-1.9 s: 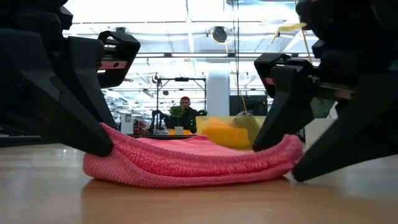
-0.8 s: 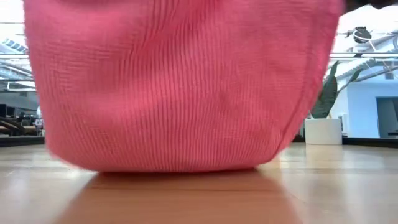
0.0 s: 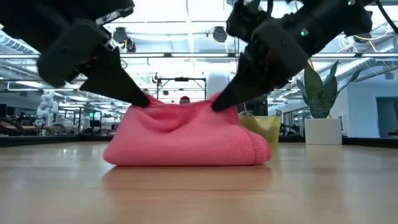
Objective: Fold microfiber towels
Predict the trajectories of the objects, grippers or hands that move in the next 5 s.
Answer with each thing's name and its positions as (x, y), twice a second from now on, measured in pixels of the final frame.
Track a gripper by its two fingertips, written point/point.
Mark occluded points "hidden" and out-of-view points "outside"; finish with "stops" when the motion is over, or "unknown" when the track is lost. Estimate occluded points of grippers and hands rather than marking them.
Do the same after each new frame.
pink microfiber towel: (187, 136) (215, 65) (210, 100) (217, 122) (224, 144) (221, 141) (211, 138) (205, 141) (203, 148) (198, 149) (192, 149)
robot's left gripper: (147, 102)/(147, 102) (125, 6)/(123, 3) outside (170, 94)/(170, 94) (175, 110)/(176, 110) (171, 94)/(173, 94) (170, 91)/(173, 90) (174, 86)/(178, 84) (175, 87)/(178, 85) (162, 145)/(167, 146) (161, 131)/(166, 132)
robot's right gripper: (215, 105)/(215, 105) (307, 29)/(306, 30) (263, 23)/(263, 23) (259, 108)/(258, 109) (253, 123)/(253, 123) (239, 115)/(239, 115) (225, 119)/(225, 119) (214, 122)/(215, 123) (207, 91)/(210, 94) (241, 132)/(238, 133) (239, 106)/(239, 106)

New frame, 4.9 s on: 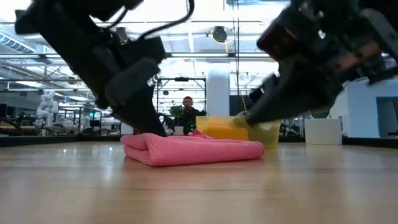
pink microfiber towel: (192, 149) (195, 149) (208, 152) (216, 152) (211, 153) (222, 154) (222, 154) (221, 154) (223, 151) (227, 146) (231, 140)
robot's left gripper: (159, 140)/(164, 141) (160, 139)/(165, 141) (177, 114)/(181, 114) (163, 140)/(162, 143) (159, 131)/(157, 133) (165, 142)/(166, 145) (182, 118)/(183, 120) (185, 122)/(184, 123) (163, 154)/(163, 156) (168, 135)/(169, 134) (167, 139)/(167, 140)
robot's right gripper: (253, 127)/(252, 127) (237, 146)/(237, 146) (245, 111)/(245, 111) (225, 144)/(225, 144) (234, 117)/(234, 117) (244, 148)/(244, 148) (264, 103)/(264, 103) (268, 98)/(255, 102) (229, 149)/(217, 137) (235, 163)/(227, 156) (254, 131)/(253, 130)

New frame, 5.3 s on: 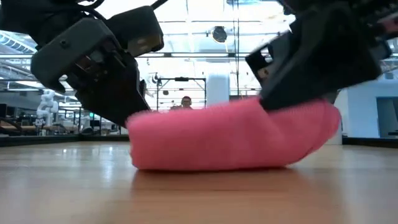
pink microfiber towel: (233, 136) (252, 139) (244, 126) (228, 136) (208, 132) (190, 127) (188, 130) (193, 134) (193, 138) stops
robot's left gripper: (164, 138)/(162, 138) (187, 146)/(185, 149) (189, 175)/(185, 180) (171, 160)/(165, 164) (149, 143)/(144, 147) (147, 99)/(145, 99) (118, 155)/(115, 160) (135, 154)/(131, 159) (150, 90)/(144, 86) (155, 130)/(158, 132) (152, 143)/(154, 146)
robot's right gripper: (262, 98)/(262, 98) (290, 104)/(290, 104) (242, 82)/(242, 83) (250, 123)/(250, 123) (229, 94)/(229, 94) (205, 97)/(205, 97) (195, 97)/(195, 97) (198, 116)/(198, 116) (196, 122)/(196, 122) (195, 127)/(195, 127) (204, 111)/(206, 111)

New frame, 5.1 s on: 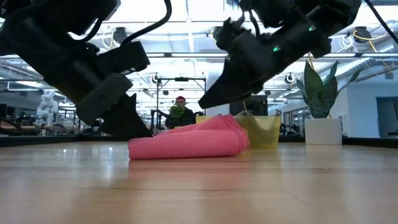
pink microfiber towel: (193, 140) (190, 143) (188, 142) (185, 143) (189, 143) (190, 145) (187, 143) (188, 143) (197, 143) (203, 143) (210, 143)
robot's left gripper: (152, 143)/(154, 146) (154, 136)/(157, 137) (159, 124)/(163, 124) (145, 148)/(150, 149) (147, 151)/(151, 152) (152, 135)/(156, 134) (148, 144)/(151, 145) (158, 112)/(160, 107) (142, 151)/(145, 151) (161, 151)/(165, 149) (169, 158)/(174, 156)
robot's right gripper: (201, 105)/(203, 106) (215, 134)/(216, 134) (215, 134)/(216, 134) (218, 125)/(219, 125) (200, 115)/(191, 112) (197, 145)/(187, 132) (211, 152)/(200, 139) (242, 132)/(236, 123) (237, 143)/(235, 142) (236, 130)/(236, 130) (244, 99)/(235, 102)

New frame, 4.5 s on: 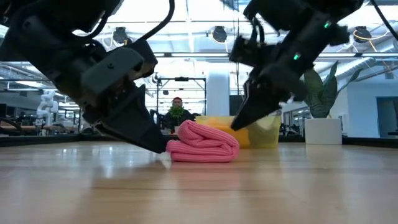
pink microfiber towel: (203, 143) (210, 143) (212, 142) (211, 142) (213, 137) (216, 78) (217, 77) (212, 109) (211, 120) stops
robot's left gripper: (161, 151)/(165, 149) (169, 158)/(174, 156) (178, 154)/(182, 152) (179, 153)/(183, 151) (180, 134)/(184, 130) (153, 105)/(154, 101) (152, 106)/(154, 102) (149, 108)/(151, 105) (149, 108)/(151, 105) (149, 108)/(151, 105) (154, 109)/(156, 105)
robot's right gripper: (236, 130)/(236, 130) (244, 99)/(235, 102) (246, 140)/(227, 122) (214, 154)/(207, 137) (216, 152)/(215, 151) (225, 51)/(225, 51) (218, 51)/(218, 51) (211, 95)/(211, 95) (207, 116)/(208, 115) (216, 88)/(219, 90) (208, 91)/(208, 91)

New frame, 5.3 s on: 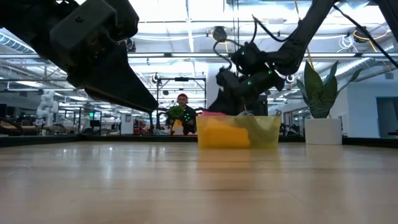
pink microfiber towel: (212, 123) (219, 125) (220, 122) (220, 120) (220, 122) (220, 125) (222, 124) (223, 123) (223, 126) stops
yellow translucent bin: (238, 132) (244, 132) (244, 132) (244, 132) (245, 132) (246, 132) stops
robot's right gripper: (205, 111)/(205, 111) (212, 110)/(212, 110) (212, 104)/(212, 104) (218, 118)/(218, 118) (206, 101)/(206, 101) (213, 123)/(213, 123) (212, 108)/(212, 108) (215, 115)/(215, 115) (212, 116)/(212, 116) (213, 113)/(213, 113) (219, 125)/(219, 125)

